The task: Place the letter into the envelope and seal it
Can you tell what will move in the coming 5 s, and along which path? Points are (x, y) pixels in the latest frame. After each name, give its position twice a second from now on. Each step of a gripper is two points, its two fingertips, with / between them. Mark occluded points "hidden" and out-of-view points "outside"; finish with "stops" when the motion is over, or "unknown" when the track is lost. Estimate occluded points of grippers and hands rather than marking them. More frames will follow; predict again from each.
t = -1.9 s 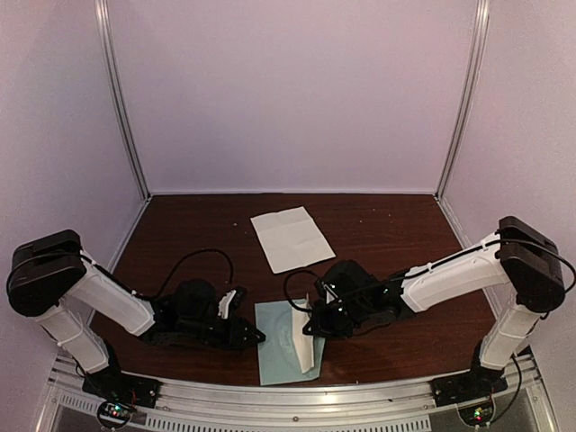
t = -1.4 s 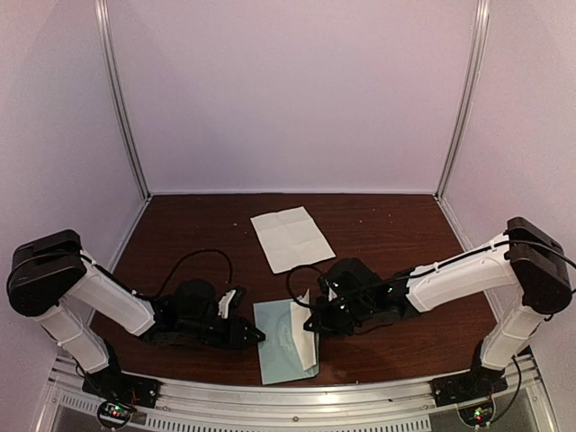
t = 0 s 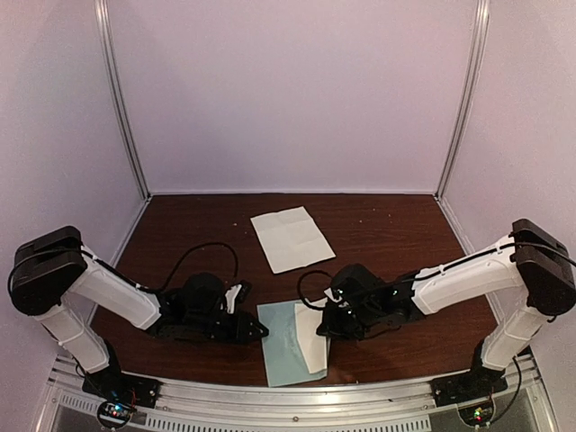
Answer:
light blue envelope: (293, 343) (295, 341) (296, 339) (297, 337) (300, 332) (305, 319) (299, 311) (296, 311) (291, 314) (286, 315) (279, 314)
narrow folded white paper: (310, 337) (306, 336) (302, 335) (299, 334) (300, 329) (304, 315) (300, 308) (298, 308) (300, 313) (295, 312) (285, 311)
robot's left gripper: (260, 333)/(268, 332) (261, 333)/(269, 332) (263, 333)/(270, 332) (264, 333)/(272, 332) (263, 325)/(271, 324) (250, 302)/(264, 297) (252, 286)/(258, 282) (255, 278)/(256, 277) (253, 280)/(253, 280) (255, 280)/(256, 279) (258, 281)/(258, 279)
robot's right gripper: (318, 333)/(318, 333) (310, 335)/(310, 335) (300, 334)/(300, 334) (293, 332)/(293, 332) (298, 324)/(298, 324) (305, 313)/(305, 313) (298, 303)/(298, 303) (296, 304)/(296, 304) (304, 309)/(304, 309) (295, 311)/(295, 311) (286, 308)/(286, 308)

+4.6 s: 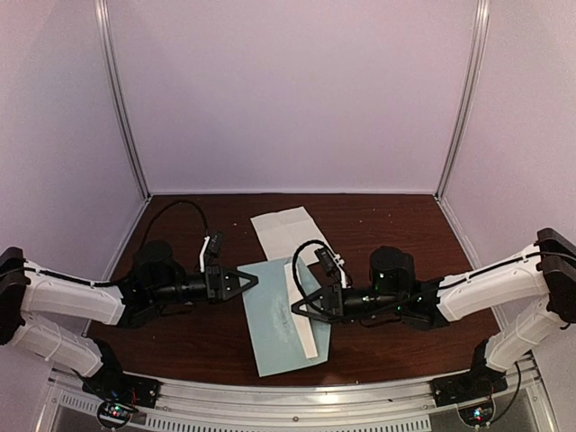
light blue envelope: (285, 315) (277, 313) (271, 312) (270, 312) (269, 311) (267, 311) (265, 309) stops
narrow folded white paper: (293, 312) (283, 311) (278, 310) (276, 310) (275, 310) (268, 310) (265, 308) (263, 305) stops
robot's right gripper: (293, 308)/(293, 308) (283, 307)/(283, 307) (275, 306)/(275, 306) (285, 301)/(287, 301) (284, 305)/(284, 305) (274, 306)/(274, 306) (278, 298)/(281, 299) (292, 298)/(299, 298) (277, 308)/(281, 308) (273, 307)/(273, 307) (267, 310)/(267, 310)

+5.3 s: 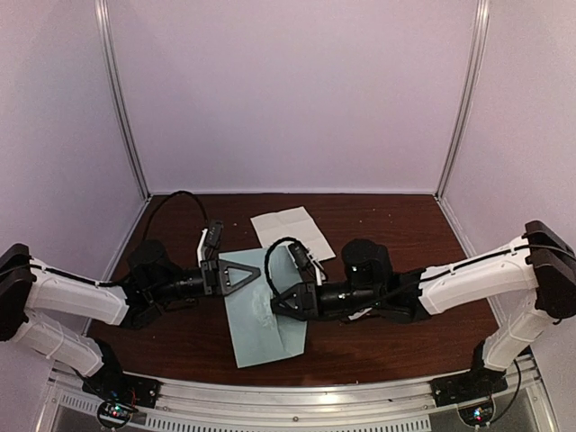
light blue envelope: (264, 305) (260, 306) (259, 310) (259, 310) (264, 325) (268, 339) stops
narrow folded white paper: (258, 305) (257, 306) (256, 310) (256, 310) (262, 324) (267, 337) stops
robot's left gripper: (259, 272)/(259, 272) (256, 271)/(256, 271) (256, 276)/(256, 276) (255, 276)/(255, 276) (247, 286)/(255, 283) (217, 272)/(235, 267) (243, 237)/(257, 234) (269, 246)/(280, 244) (279, 255)/(285, 254) (278, 259)/(283, 258) (278, 259)/(283, 258)
robot's right gripper: (268, 306)/(272, 306) (307, 274)/(322, 275) (297, 293)/(312, 291) (289, 304)/(294, 303) (296, 315)/(296, 315) (288, 314)/(307, 313) (327, 255)/(351, 259) (333, 245)/(351, 250) (326, 249)/(340, 255) (327, 246)/(337, 254) (325, 247)/(332, 254)

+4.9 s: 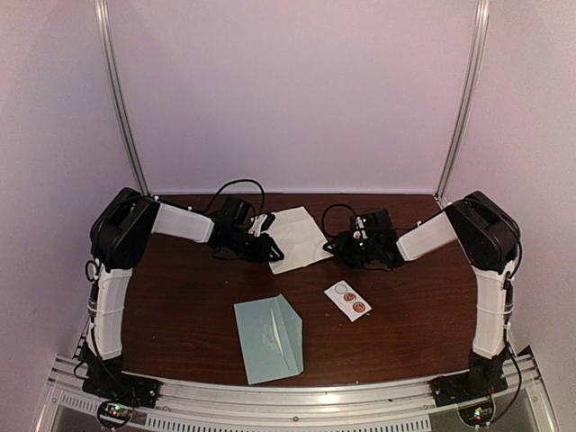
creased white letter sheet: (292, 239) (290, 238) (290, 238) (291, 234) (310, 212) (301, 225) (291, 234) stops
robot's left gripper: (278, 259)/(283, 258) (278, 259)/(283, 258) (278, 260)/(284, 259) (277, 260)/(284, 259) (256, 185)/(271, 184) (257, 197)/(267, 200) (270, 203)/(274, 209) (274, 206)/(274, 208) stops
robot's right gripper: (325, 247)/(334, 254) (322, 246)/(324, 248) (317, 239)/(323, 245) (320, 238)/(320, 238) (334, 195)/(334, 195) (334, 196)/(334, 196) (322, 211)/(322, 211) (322, 214)/(322, 214) (338, 216)/(340, 215) (330, 238)/(332, 236) (310, 239)/(311, 239)

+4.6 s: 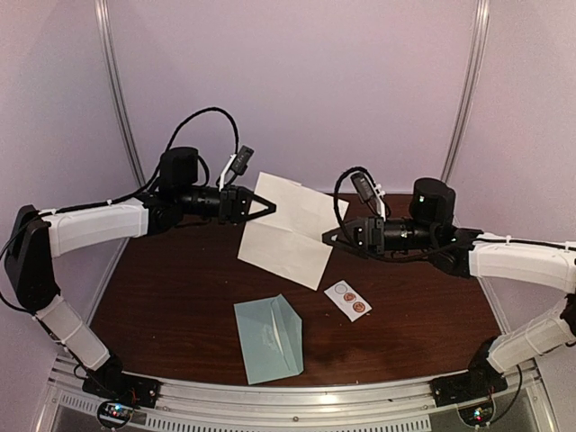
creased white letter sheet: (292, 230) (293, 230) (293, 229) (295, 219) (273, 195) (269, 197) (276, 205) (282, 213) (280, 216) (281, 219) (294, 212)
robot's left gripper: (275, 209)/(275, 209) (275, 207)/(275, 207) (275, 207)/(274, 209) (274, 208)/(274, 208) (258, 188)/(258, 188) (254, 188)/(254, 188) (267, 199)/(267, 199) (273, 207)/(273, 207) (278, 214)/(278, 214) (279, 215)/(279, 215) (270, 196)/(273, 211)
robot's right gripper: (324, 237)/(325, 234) (310, 236)/(311, 235) (312, 230)/(312, 230) (328, 221)/(330, 221) (361, 203)/(373, 207) (326, 210)/(341, 214) (302, 212)/(319, 215) (295, 213)/(309, 214) (283, 217)/(290, 215) (287, 215)/(287, 215) (303, 204)/(303, 204)

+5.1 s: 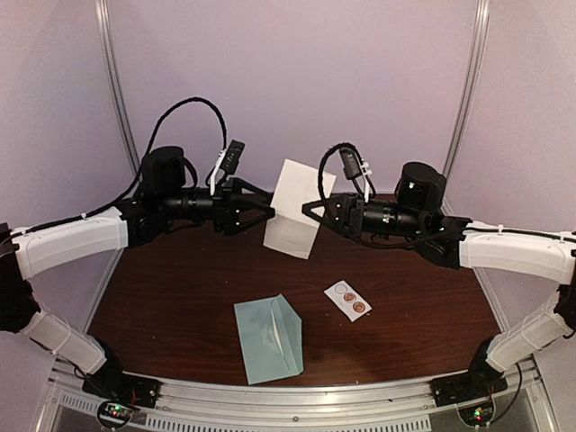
creased white letter sheet: (299, 209) (297, 216) (297, 214) (295, 218) (291, 218) (292, 213) (300, 238) (307, 283) (299, 327) stops
robot's left gripper: (272, 199)/(273, 213) (277, 209)/(274, 220) (284, 220)/(282, 227) (284, 222)/(284, 222) (280, 217)/(280, 217) (280, 213)/(280, 213) (251, 211)/(256, 221) (225, 282)/(233, 277) (230, 322)/(240, 316) (234, 335)/(243, 329) (237, 341)/(246, 335)
robot's right gripper: (303, 209)/(303, 209) (303, 216)/(303, 216) (302, 213)/(302, 213) (302, 216)/(304, 216) (298, 213)/(301, 211) (290, 217)/(290, 217) (308, 214)/(308, 214) (305, 299)/(305, 299) (294, 329)/(294, 329) (291, 328)/(291, 328) (302, 331)/(302, 331)

